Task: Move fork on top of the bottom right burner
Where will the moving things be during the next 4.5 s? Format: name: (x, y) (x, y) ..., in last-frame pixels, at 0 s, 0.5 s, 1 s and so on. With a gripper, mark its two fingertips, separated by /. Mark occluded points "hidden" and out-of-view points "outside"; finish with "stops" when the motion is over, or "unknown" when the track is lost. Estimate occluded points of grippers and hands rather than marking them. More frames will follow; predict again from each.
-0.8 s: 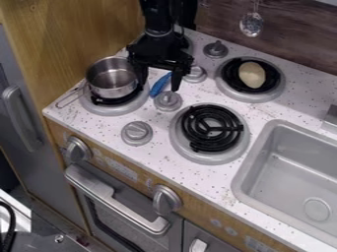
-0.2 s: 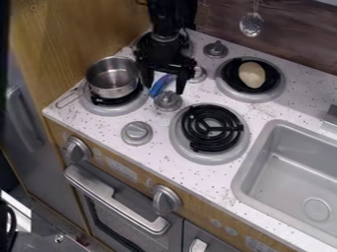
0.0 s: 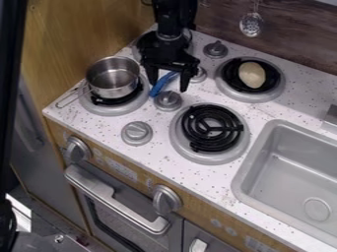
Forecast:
blue-handled fork: (171, 77) (171, 77) (171, 76) (171, 76) (168, 75) (167, 78) (174, 90) (190, 112) (200, 123) (206, 127)
black robot gripper: (153, 85)/(183, 92) (148, 75)/(176, 81) (149, 74)/(173, 79) (156, 78)/(171, 81) (157, 80)/(166, 83) (156, 86)/(164, 89) (164, 98)/(172, 101) (178, 120)/(187, 123) (186, 131)/(194, 134) (186, 134)/(203, 138)

